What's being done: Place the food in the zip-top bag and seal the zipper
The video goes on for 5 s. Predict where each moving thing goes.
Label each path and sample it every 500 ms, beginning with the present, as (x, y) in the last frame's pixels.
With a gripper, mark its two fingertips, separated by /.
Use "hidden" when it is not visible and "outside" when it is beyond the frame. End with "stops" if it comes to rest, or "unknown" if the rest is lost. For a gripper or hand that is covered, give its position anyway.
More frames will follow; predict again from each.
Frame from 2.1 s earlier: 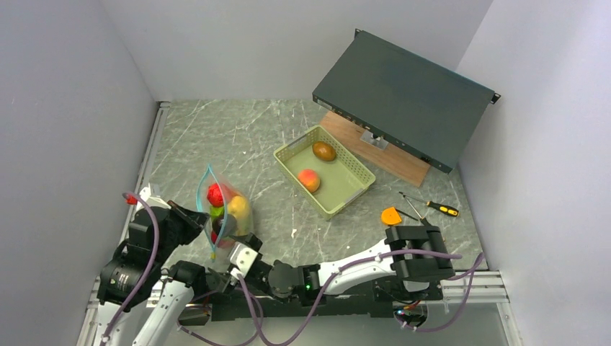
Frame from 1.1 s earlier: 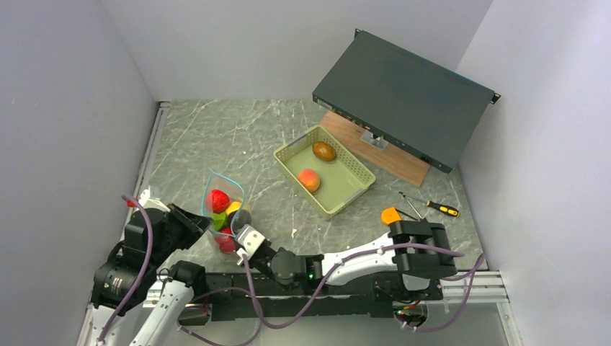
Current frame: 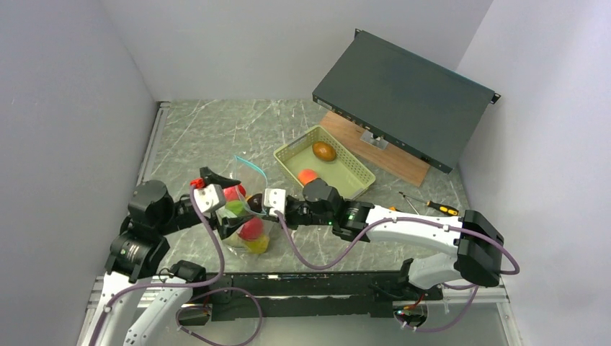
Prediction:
clear zip-top bag with food: (246, 212) (246, 218) (245, 219) (246, 218) (246, 220) (245, 221) (244, 221) (244, 222) (244, 222) (247, 223) (250, 225)
robot's left gripper: (241, 183)/(253, 214) (250, 192)/(256, 208) (252, 207)/(252, 207) (250, 212)/(250, 212) (246, 195)/(255, 209) (252, 184)/(264, 205) (260, 189)/(266, 206) (265, 200)/(267, 205) (265, 203)/(265, 204) (259, 209)/(259, 209) (258, 211)/(258, 211)
robot's right gripper: (262, 216)/(262, 215) (261, 206)/(261, 204) (261, 207)/(262, 201) (265, 213)/(269, 200) (262, 208)/(262, 207) (260, 208)/(260, 207) (260, 210)/(260, 210) (261, 211)/(261, 211) (262, 211)/(262, 211) (266, 214)/(266, 213) (258, 216)/(257, 214)

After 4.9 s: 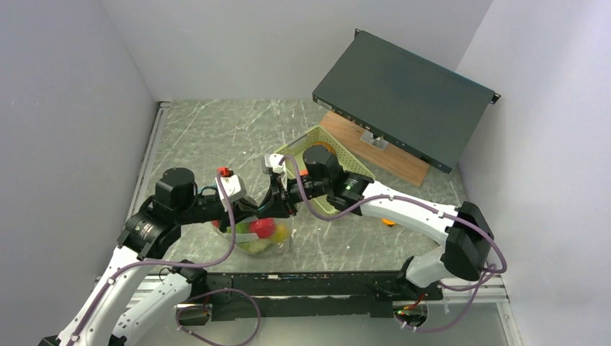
clear zip-top bag with food: (250, 225) (250, 224) (251, 223) (252, 224) (255, 222) (253, 220) (246, 217) (224, 208) (215, 199) (216, 194) (220, 188)
robot's left gripper: (259, 210)/(259, 211) (257, 213)/(258, 213) (257, 210)/(257, 210) (245, 202)/(245, 202) (225, 206)/(226, 207) (208, 203)/(209, 203) (183, 196)/(205, 208) (138, 191)/(177, 200) (114, 204)/(153, 207) (111, 210)/(150, 209) (122, 208)/(159, 208)
robot's right gripper: (257, 216)/(257, 213) (262, 220)/(261, 216) (258, 212)/(258, 212) (277, 198)/(277, 198) (290, 195)/(291, 195) (294, 191)/(294, 190) (281, 195)/(281, 195) (226, 182)/(227, 182) (216, 169)/(217, 168) (228, 160)/(228, 160) (239, 156)/(259, 144)

